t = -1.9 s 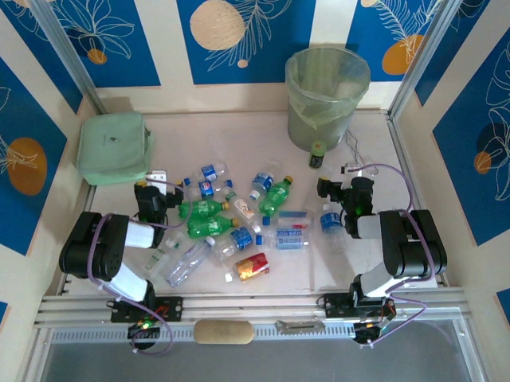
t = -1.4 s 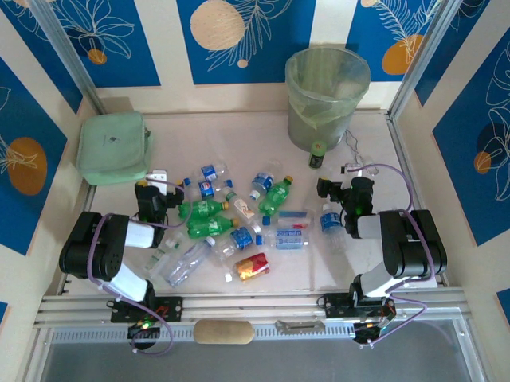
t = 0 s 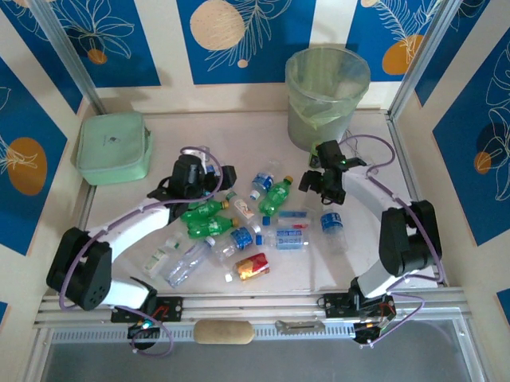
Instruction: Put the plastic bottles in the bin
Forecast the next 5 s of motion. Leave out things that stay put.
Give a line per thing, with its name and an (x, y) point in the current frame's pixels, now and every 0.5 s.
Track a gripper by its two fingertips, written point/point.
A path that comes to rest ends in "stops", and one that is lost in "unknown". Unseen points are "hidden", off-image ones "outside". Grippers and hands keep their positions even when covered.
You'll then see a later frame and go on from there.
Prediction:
clear plastic bottle: (323, 189) (322, 189) (322, 189) (342, 173) (375, 147) (359, 92) (343, 36) (324, 65) (319, 85) (319, 110) hidden
robot's left gripper: (207, 174)/(232, 171) (217, 178)/(242, 177) (213, 175)/(239, 174) (210, 177)/(236, 176) (192, 171)/(219, 168) (184, 184)/(209, 177) stops
robot's right gripper: (308, 189)/(333, 197) (310, 191)/(332, 199) (314, 188)/(329, 195) (333, 174)/(345, 183) (369, 142)/(378, 153) (356, 65)/(367, 73) (334, 37)/(345, 42) (314, 74)/(326, 77) (308, 76)/(329, 79) (312, 63)/(335, 66) (308, 79)/(331, 82)

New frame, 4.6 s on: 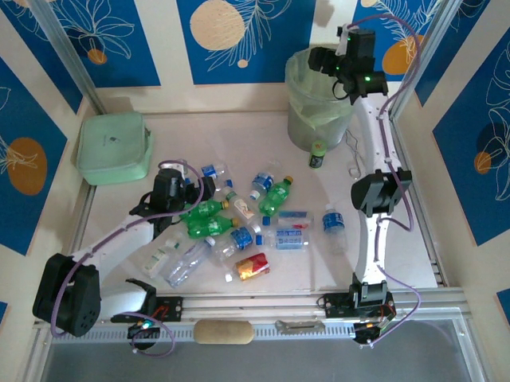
blue-label bottle with blue cap: (208, 174) (208, 174) (208, 174) (208, 174) (207, 173) (204, 169) (201, 166) (211, 167) (228, 169) (245, 172) (250, 175)
robot's left gripper: (183, 187)/(208, 181) (181, 187)/(206, 181) (178, 183)/(206, 181) (188, 170)/(213, 175) (189, 165)/(212, 172) (189, 167)/(212, 174) (189, 169)/(208, 173) (192, 168)/(204, 171) (209, 149)/(222, 153) (241, 171)/(252, 179) (249, 176)/(259, 183)
robot's right gripper: (315, 56)/(338, 59) (304, 99)/(327, 101) (287, 169)/(311, 174) (274, 172)/(298, 178) (275, 171)/(299, 177) (277, 170)/(301, 176) (279, 169)/(304, 176) (279, 169)/(303, 176) (268, 160)/(290, 168) (255, 150)/(272, 158) (250, 157)/(265, 163)

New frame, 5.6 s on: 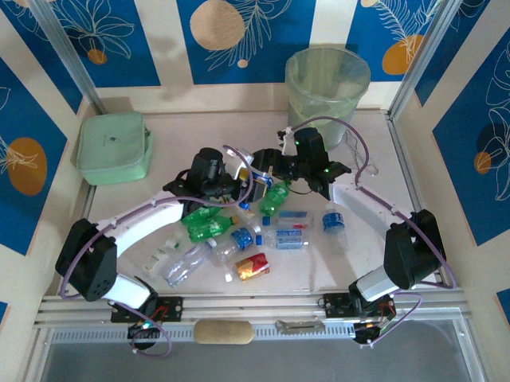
blue-label bottle with blue cap: (257, 179) (284, 162) (322, 102) (339, 72) (338, 70) hidden hidden hidden hidden hidden hidden
robot's left gripper: (250, 175)/(265, 186) (228, 171)/(250, 181) (190, 186)/(215, 182) (186, 187)/(211, 184) (186, 187)/(211, 184) (187, 188)/(212, 185) (192, 183)/(217, 179) (197, 184)/(220, 179) (209, 184)/(231, 178) stops
robot's right gripper: (251, 161)/(263, 165) (282, 144)/(294, 151) (332, 70)/(345, 78) (349, 49)/(362, 60) (333, 57)/(349, 67) (328, 45)/(353, 57) (322, 80)/(349, 89) (311, 162)/(336, 169) (319, 207)/(346, 217) (326, 222)/(353, 233) (322, 222)/(345, 233)

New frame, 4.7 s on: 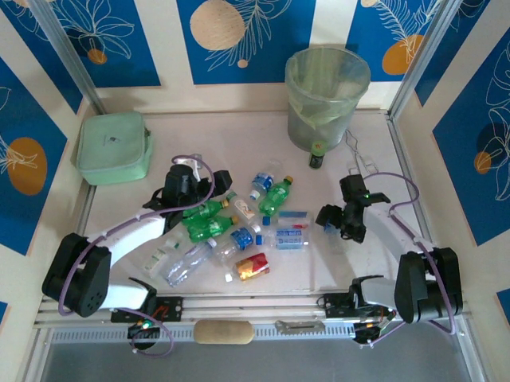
blue-label bottle with white cap: (335, 229) (331, 229) (328, 228) (331, 225) (335, 149) (339, 73) hidden hidden hidden hidden hidden
robot's left gripper: (207, 181)/(228, 175) (206, 182)/(228, 176) (205, 185)/(227, 179) (205, 185)/(227, 179) (205, 185)/(227, 179) (200, 187)/(223, 182) (191, 195)/(215, 191) (189, 195)/(213, 191) (189, 195)/(214, 191) (192, 194)/(216, 189) (195, 194)/(219, 190)
robot's right gripper: (324, 224)/(349, 235) (321, 223)/(343, 234) (321, 226)/(340, 235) (326, 226)/(341, 233) (334, 154)/(347, 161) (335, 66)/(346, 74) (329, 49)/(340, 56) (320, 71)/(334, 79) (318, 61)/(336, 71) (291, 93)/(314, 96) (281, 181)/(303, 184)

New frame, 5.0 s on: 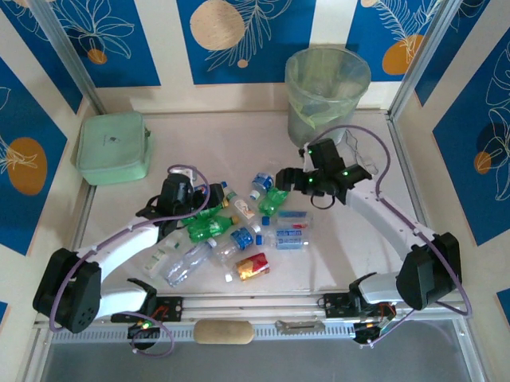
green bottle with yellow cap: (276, 197) (276, 197) (277, 195) (278, 194) (280, 193) (285, 169) (302, 128) (335, 74) (343, 49) (328, 69) hidden
robot's left gripper: (195, 194)/(219, 190) (195, 193)/(218, 187) (186, 193)/(210, 187) (184, 194)/(208, 187) (183, 193)/(208, 187) (183, 193)/(208, 187) (188, 194)/(211, 187) stops
robot's right gripper: (280, 182)/(303, 185) (274, 197)/(296, 203) (270, 193)/(288, 201) (271, 193)/(288, 200) (273, 191)/(286, 198) (276, 169)/(289, 174) (289, 129)/(302, 133) (328, 70)/(341, 76) (332, 47)/(345, 53) (317, 71)/(330, 77) (310, 67)/(334, 76)

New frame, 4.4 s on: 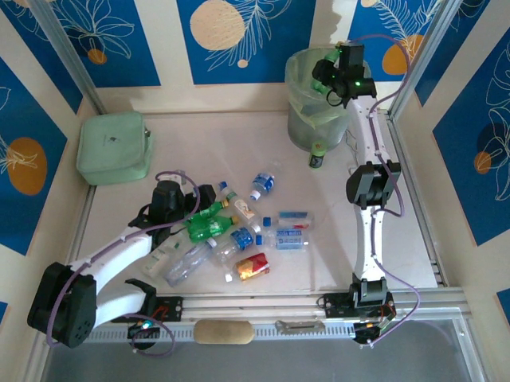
green bottle with yellow cap: (328, 69) hidden hidden hidden hidden (312, 97) stops
clear bottle with white cap: (189, 263) (189, 263) (189, 263) (189, 263) (189, 263) (189, 264) (190, 267) (194, 259) (210, 232) (226, 204) (236, 190)
robot's left gripper: (187, 197)/(210, 189) (187, 197)/(209, 190) (186, 199)/(209, 191) (182, 207)/(207, 204) (182, 243)/(208, 241) (179, 262)/(207, 262) (186, 268)/(211, 273) (191, 267)/(203, 270) (194, 252)/(206, 254) (216, 211)/(227, 211) (243, 185)/(253, 188)
robot's right gripper: (319, 70)/(331, 75) (310, 68)/(334, 78) (303, 51)/(331, 59) (275, 127)/(300, 129) (280, 145)/(304, 151) (284, 144)/(307, 153) (288, 145)/(309, 156) (292, 146)/(313, 158) (287, 146)/(307, 158) (264, 150)/(280, 158) (245, 164)/(257, 168)

